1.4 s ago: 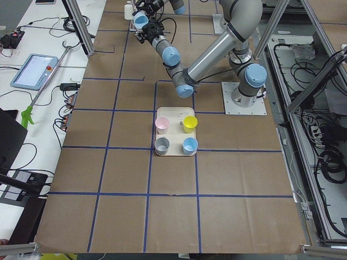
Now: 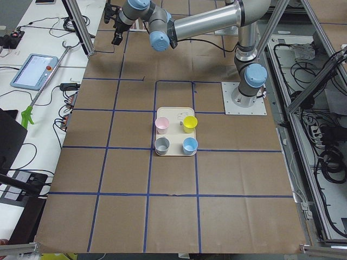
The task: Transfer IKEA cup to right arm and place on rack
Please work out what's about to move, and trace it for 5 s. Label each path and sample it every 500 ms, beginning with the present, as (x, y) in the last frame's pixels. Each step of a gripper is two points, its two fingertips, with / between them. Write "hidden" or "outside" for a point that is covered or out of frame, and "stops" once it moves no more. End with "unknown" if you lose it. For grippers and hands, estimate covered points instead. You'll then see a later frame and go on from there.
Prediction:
robot's left gripper: (113, 44)/(115, 29) (141, 48)/(141, 37) (155, 46)/(156, 35) (160, 47)/(161, 36) stops
robot's right gripper: outside outside outside outside outside outside outside outside outside (158, 4)/outside outside

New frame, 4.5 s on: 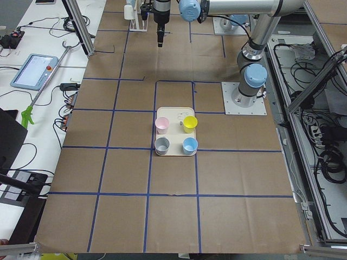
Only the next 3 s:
robot's right gripper: (158, 5)/outside outside outside stops

